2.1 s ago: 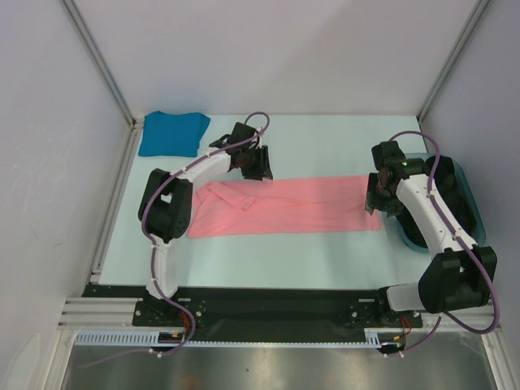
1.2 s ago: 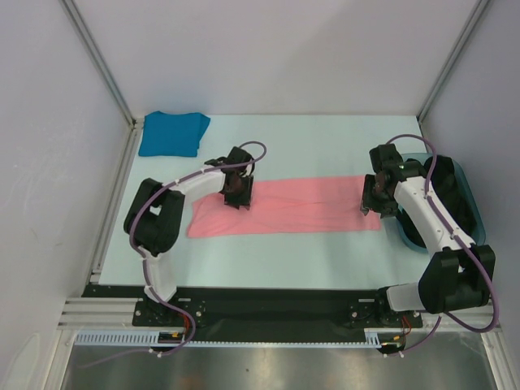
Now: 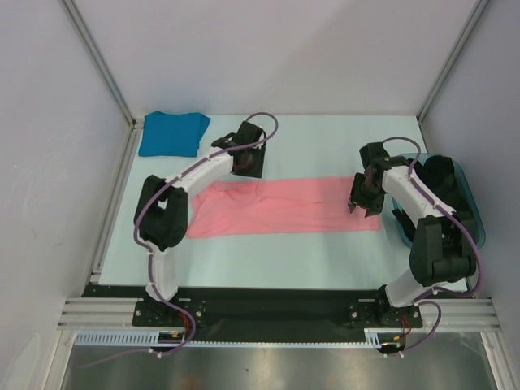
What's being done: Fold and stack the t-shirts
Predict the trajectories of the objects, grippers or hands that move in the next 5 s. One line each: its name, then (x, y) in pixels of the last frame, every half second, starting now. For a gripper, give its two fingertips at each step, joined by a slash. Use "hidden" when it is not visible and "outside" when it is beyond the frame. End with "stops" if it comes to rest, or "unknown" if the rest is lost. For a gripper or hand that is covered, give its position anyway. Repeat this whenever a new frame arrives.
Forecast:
robot's left gripper: (247, 174)/(259, 176) (234, 193)/(241, 193) (228, 189)/(243, 190) (182, 206)/(196, 203) (190, 221)/(198, 217) (192, 224)/(199, 220) (193, 224)/(197, 223) (190, 225)/(190, 225) (186, 234)/(189, 233) (193, 219)/(199, 216) (207, 229)/(211, 227)
robot's right gripper: (352, 211)/(365, 215) (351, 210)/(364, 214) (351, 213)/(364, 217) (353, 212)/(366, 216) (351, 216)/(364, 220) (351, 216)/(364, 221) (351, 216)/(364, 221) (351, 219)/(364, 223) (359, 216)/(372, 221) (371, 222)/(380, 225) (377, 228)/(377, 228)

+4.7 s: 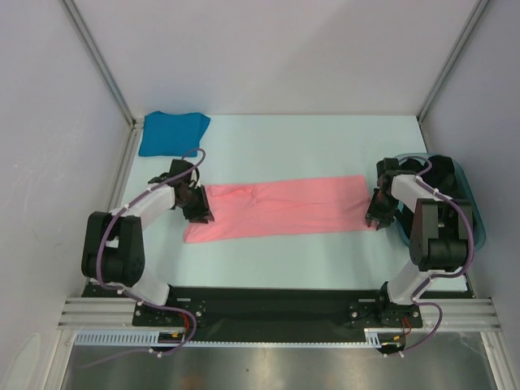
robot's left gripper: (208, 221)/(213, 219) (205, 228)/(209, 227) (215, 197)/(220, 195) (225, 190)/(228, 189) (230, 198)/(232, 197) (237, 179)/(240, 178) (225, 181)/(231, 180) (210, 225)/(218, 223) (206, 229)/(215, 227) (223, 193)/(233, 192) (266, 161)/(275, 159)
robot's right gripper: (371, 225)/(377, 228) (378, 228)/(378, 228) (366, 212)/(385, 219) (362, 213)/(381, 218) (363, 212)/(382, 218) (362, 213)/(382, 219) (349, 208)/(367, 212) (341, 202)/(359, 203) (340, 209)/(357, 213) (321, 240)/(339, 243) (264, 266)/(281, 268)

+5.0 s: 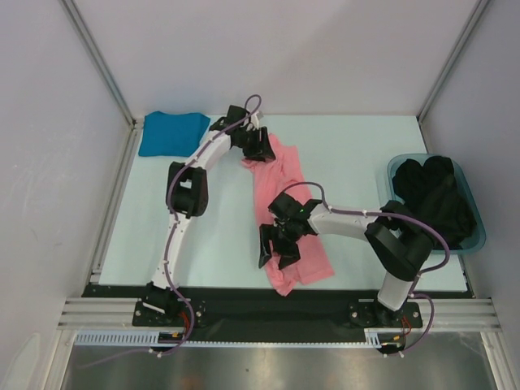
pink t-shirt: (286, 216) (286, 216) (286, 216) (287, 214) (279, 201) stops
robot's left gripper: (266, 160)/(276, 158) (251, 141)/(266, 141) (258, 178)/(264, 178) (266, 176)/(272, 175) (259, 156)/(267, 153) (229, 160)/(243, 157) (217, 241)/(229, 238) (220, 245)/(233, 241) (222, 246)/(234, 241) (223, 246)/(236, 241) (227, 262)/(241, 256)
robot's right gripper: (261, 265)/(278, 267) (287, 230)/(307, 230) (306, 237)/(320, 237) (308, 252)/(315, 252) (280, 253)/(288, 254) (275, 244)/(288, 244) (263, 236)/(272, 235) (270, 242)/(277, 241) (271, 244)/(273, 244) (269, 257)/(269, 257) (271, 266)/(278, 268)

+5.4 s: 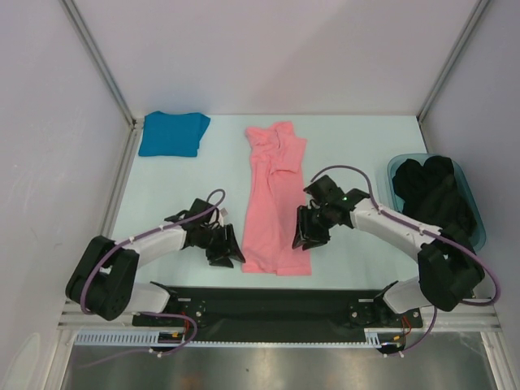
pink t-shirt: (276, 201) (276, 201) (274, 204) (272, 206) (271, 209) stops
robot's left gripper: (234, 265)/(244, 260) (242, 269)/(250, 265) (243, 276)/(243, 276) (239, 286)/(240, 285) (234, 295)/(234, 295) (222, 272)/(240, 266) (223, 161)/(240, 158) (238, 139)/(252, 136) (236, 141)/(247, 136) (243, 138)/(250, 132) (249, 129)/(249, 129)
robot's right gripper: (293, 247)/(302, 249) (303, 254)/(310, 255) (306, 257)/(308, 257) (301, 266)/(302, 266) (300, 274)/(300, 274) (302, 261)/(304, 261) (291, 155)/(301, 157) (289, 140)/(301, 145) (290, 132)/(298, 137) (287, 133)/(293, 137) (291, 136)/(291, 136)

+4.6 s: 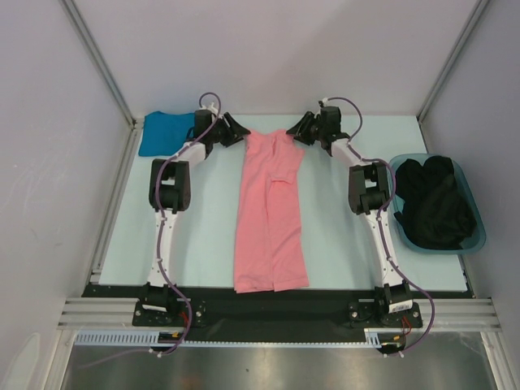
robot's left gripper: (244, 138)/(250, 132) (248, 129)/(248, 129) (243, 129)/(244, 128) (233, 134)/(242, 126) (252, 159)/(264, 154) (241, 166)/(253, 162) (233, 178)/(246, 174) (229, 184)/(242, 181) (229, 189)/(242, 187) stops
robot's right gripper: (287, 134)/(292, 137) (292, 135)/(292, 135) (302, 130)/(303, 130) (307, 130)/(314, 135) (309, 143)/(315, 147) (308, 145)/(310, 146) (305, 147)/(305, 147) (308, 136)/(308, 136) (291, 147)/(291, 147) (287, 150)/(287, 150) (282, 147)/(282, 147)

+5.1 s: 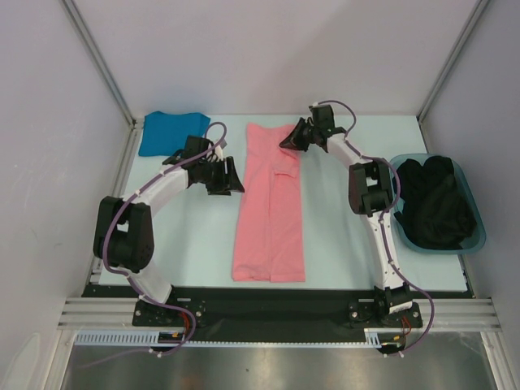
robot's left gripper: (231, 193)/(244, 190) (229, 205)/(242, 202) (228, 206)/(241, 204) (229, 209)/(242, 206) (229, 204)/(242, 203) (231, 187)/(243, 186) (220, 223)/(237, 220) (220, 259)/(238, 252) (229, 270)/(243, 262) (235, 273)/(246, 265) (234, 278)/(245, 269)
robot's right gripper: (281, 146)/(281, 146) (277, 142)/(277, 142) (279, 150)/(279, 150) (293, 145)/(293, 145) (294, 139)/(294, 139) (303, 138)/(303, 138) (308, 148)/(318, 154) (305, 219)/(319, 223) (308, 271)/(319, 276) (303, 273)/(311, 277) (299, 274)/(307, 278)

